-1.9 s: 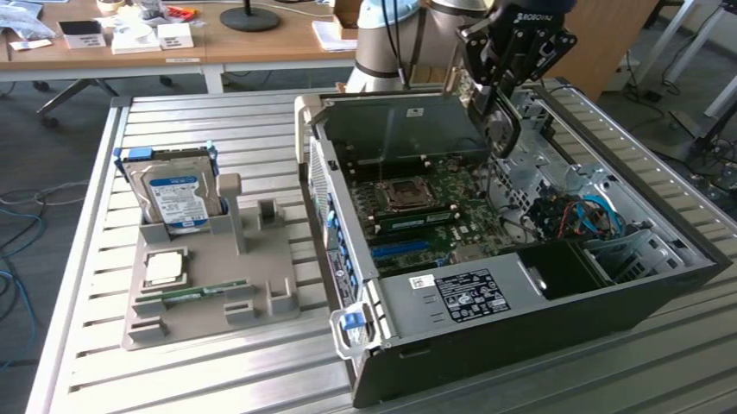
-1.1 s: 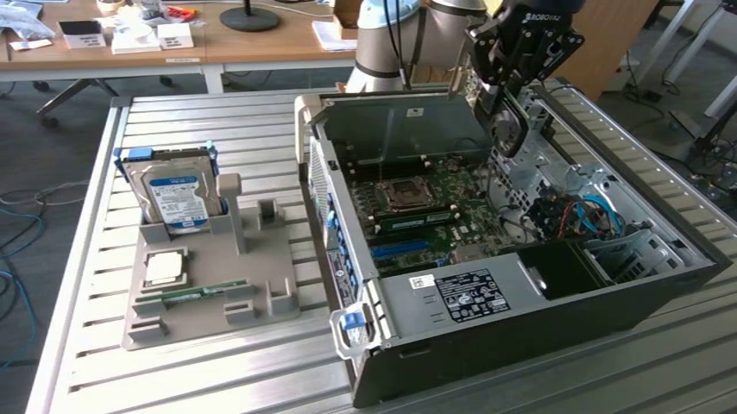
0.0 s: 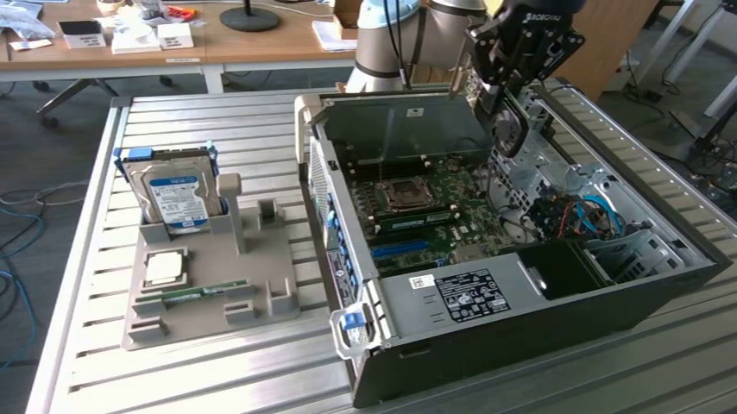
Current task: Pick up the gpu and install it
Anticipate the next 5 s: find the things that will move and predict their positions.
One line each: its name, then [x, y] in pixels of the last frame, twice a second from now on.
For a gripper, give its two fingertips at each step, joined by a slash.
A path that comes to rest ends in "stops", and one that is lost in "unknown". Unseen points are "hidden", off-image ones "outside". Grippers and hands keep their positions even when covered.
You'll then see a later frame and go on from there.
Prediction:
green graphics card with black fan: [496, 107] [499, 106] [503, 106] [506, 106] [507, 106] [508, 106] [511, 106] [516, 105] [522, 103] [527, 102] [528, 102]
gripper: [505, 101]/[492, 102] [508, 100]/[495, 102] [512, 100]/[499, 101] [515, 100]/[503, 101] [516, 100]/[503, 101] [516, 100]/[503, 101] [520, 99]/[507, 100] [526, 98]/[514, 100] [533, 98]/[520, 99] stops

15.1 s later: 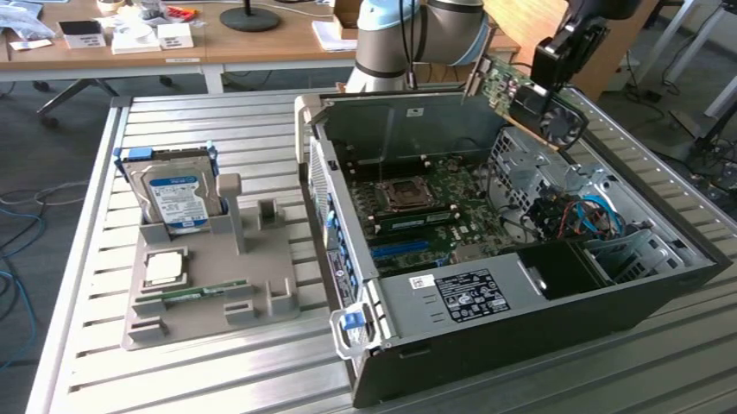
green graphics card with black fan: [530, 102] [528, 102] [526, 103] [524, 105] [523, 105] [521, 106] [519, 106] stops

